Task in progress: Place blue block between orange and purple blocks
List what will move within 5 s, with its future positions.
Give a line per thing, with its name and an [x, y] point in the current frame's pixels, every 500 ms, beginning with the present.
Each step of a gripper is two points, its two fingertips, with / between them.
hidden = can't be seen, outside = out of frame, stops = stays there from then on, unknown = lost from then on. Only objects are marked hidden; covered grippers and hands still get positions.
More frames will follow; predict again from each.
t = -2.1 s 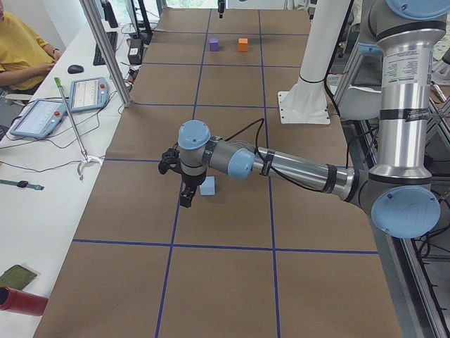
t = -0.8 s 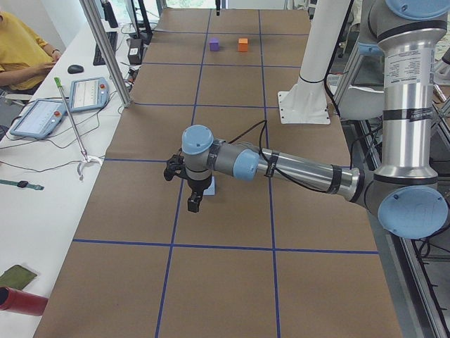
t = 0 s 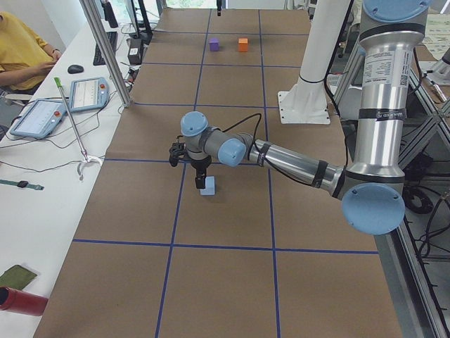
light blue block: [207, 186] [207, 186] [207, 186] [206, 182] [203, 164] [213, 129] [221, 102] [223, 97] [225, 94] stops
robot's left gripper: [202, 188]/[205, 169] [197, 190]/[199, 173] [206, 190]/[208, 174] [208, 193]/[210, 178] [202, 167]/[203, 158] [213, 125]/[213, 117] [222, 101]/[223, 95] [227, 96]/[228, 90] [223, 93]/[224, 86] [215, 96]/[216, 86] [211, 121]/[212, 108]
robot's right gripper: [219, 16]/[219, 11] [219, 16]/[219, 11] [219, 16]/[219, 11] [219, 17]/[219, 11] [220, 17]/[219, 12] [220, 18]/[219, 13] [219, 18]/[218, 13] [219, 18]/[219, 14] [219, 20]/[218, 15] [217, 31]/[216, 27] [215, 58]/[217, 54]

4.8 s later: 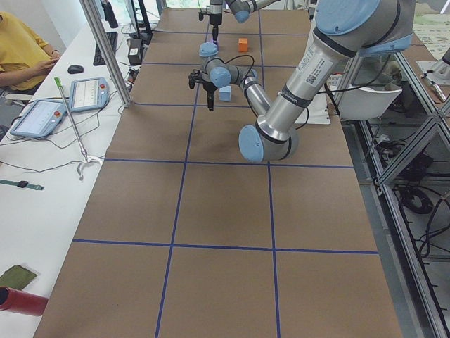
light blue block: [225, 94] hidden hidden hidden hidden [219, 72] [221, 64] [224, 54] [226, 43] stops
robot's left gripper: [212, 111]/[213, 99] [211, 132]/[212, 119] [211, 136]/[213, 123] [211, 135]/[213, 122] [211, 134]/[213, 121] [212, 133]/[214, 120] [213, 134]/[214, 121] [213, 134]/[214, 121] [214, 133]/[215, 119] stops
robot's right gripper: [215, 46]/[215, 43] [218, 75]/[221, 70] [220, 88]/[224, 81] [222, 93]/[224, 85] [224, 96]/[226, 89] [218, 80]/[219, 76] [219, 55]/[221, 51] [225, 39]/[226, 36] [227, 40]/[228, 37] [225, 44]/[226, 41] [226, 45]/[226, 42]

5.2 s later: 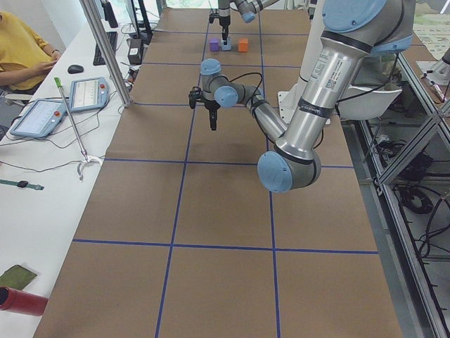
robot's left gripper: [214, 130]/[214, 117] [214, 129]/[214, 116] [214, 129]/[214, 116] [214, 129]/[214, 116] [207, 133]/[210, 118] [197, 163]/[204, 146] [186, 211]/[197, 190] [186, 217]/[196, 195] [188, 222]/[196, 199] [191, 226]/[197, 203] [191, 225]/[197, 201]
robot's right gripper: [226, 45]/[226, 42] [225, 45]/[226, 41] [225, 43]/[227, 38] [225, 31]/[226, 27] [219, 20]/[220, 15] [218, 14]/[218, 8] stops

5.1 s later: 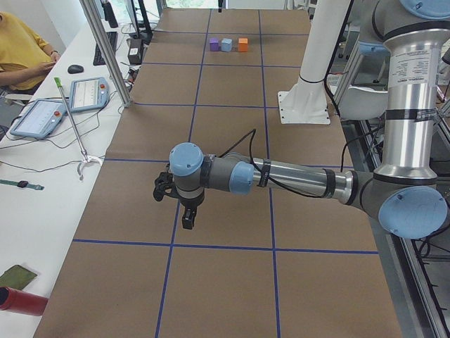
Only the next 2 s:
robot's left gripper: [191, 225]/[197, 201] [191, 222]/[197, 199] [194, 210]/[201, 187] [196, 202]/[204, 179] [199, 203]/[206, 180]

